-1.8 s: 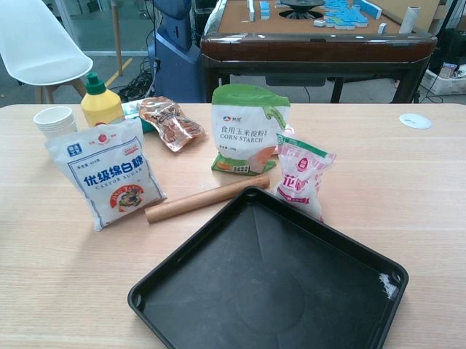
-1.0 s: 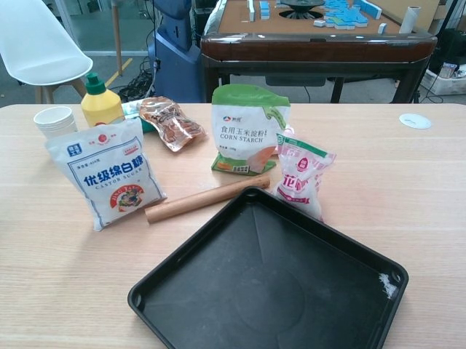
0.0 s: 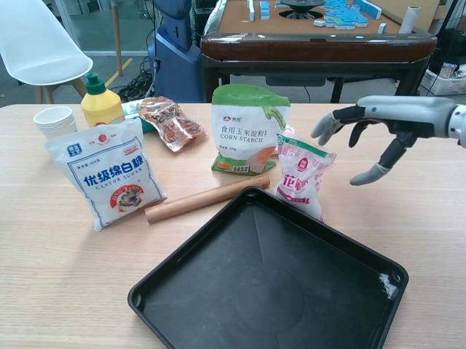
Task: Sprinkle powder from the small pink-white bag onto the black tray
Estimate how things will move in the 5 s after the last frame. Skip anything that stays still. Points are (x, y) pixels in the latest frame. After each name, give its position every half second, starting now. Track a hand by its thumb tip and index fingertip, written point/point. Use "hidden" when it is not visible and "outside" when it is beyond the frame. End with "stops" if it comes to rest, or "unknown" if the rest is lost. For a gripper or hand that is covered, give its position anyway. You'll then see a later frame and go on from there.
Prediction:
small pink-white bag: (301, 177) (301, 177) (302, 177) (313, 178) (323, 186) (321, 195) (309, 195) (309, 195) (308, 193) (310, 185) (305, 175)
five-fingered robot hand: (352, 182)/(312, 135) (325, 186)/(291, 140) (315, 191)/(286, 148) (330, 203)/(304, 159) (355, 213)/(323, 168) (371, 217)/(331, 171) (353, 215)/(320, 170) (334, 219)/(305, 174) (327, 219)/(303, 178) (325, 204)/(307, 174) (326, 192)/(300, 162)

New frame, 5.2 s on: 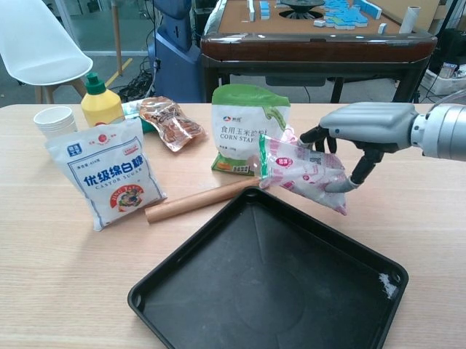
small pink-white bag: (302, 172) (304, 195) (316, 194) (331, 193) (327, 192) (319, 189) (322, 178) (352, 178) (395, 197) (424, 234) (423, 257)
five-fingered robot hand: (326, 188)/(297, 157) (338, 205)/(297, 178) (351, 200)/(307, 177) (365, 195)/(322, 177) (360, 194)/(317, 176) (350, 202)/(312, 175) (343, 201)/(319, 161) (372, 205)/(352, 158) (417, 225)/(394, 172) (448, 260)/(416, 205) (449, 284)/(411, 228)

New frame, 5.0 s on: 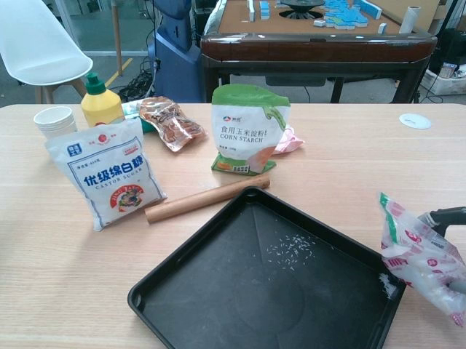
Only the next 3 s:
small pink-white bag: (423, 259) (432, 267) (436, 264) (433, 252) stops
five-fingered robot hand: (449, 285)/(411, 230) (455, 293)/(400, 232) (456, 273)/(406, 211) (465, 230)/(438, 171) (465, 222)/(439, 161) outside outside

